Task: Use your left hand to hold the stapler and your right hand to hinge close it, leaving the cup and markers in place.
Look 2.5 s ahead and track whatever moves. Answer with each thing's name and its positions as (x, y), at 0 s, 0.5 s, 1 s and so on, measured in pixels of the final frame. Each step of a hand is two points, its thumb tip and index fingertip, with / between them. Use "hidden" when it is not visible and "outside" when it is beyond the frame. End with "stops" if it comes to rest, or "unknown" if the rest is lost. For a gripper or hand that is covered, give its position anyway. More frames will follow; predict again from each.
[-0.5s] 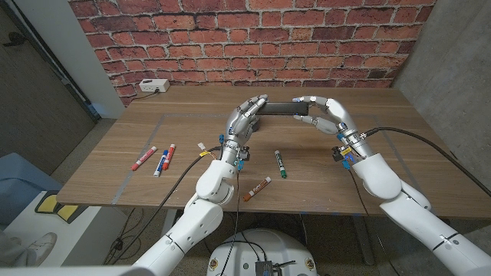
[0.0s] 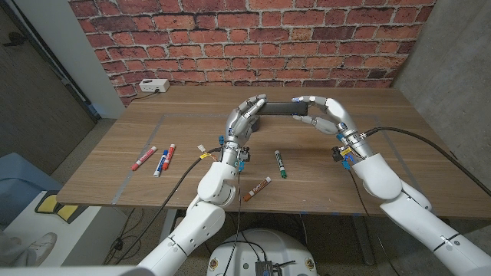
black stapler: (280, 109) (278, 108) (275, 108) (271, 108) stops
left robot hand: (257, 117)/(265, 96) (255, 117)/(263, 95) (253, 118)/(260, 95) (250, 119)/(256, 95) stops
right robot hand: (293, 117)/(292, 100) (290, 116)/(289, 99) (287, 116)/(286, 98) (283, 115)/(281, 98) stops

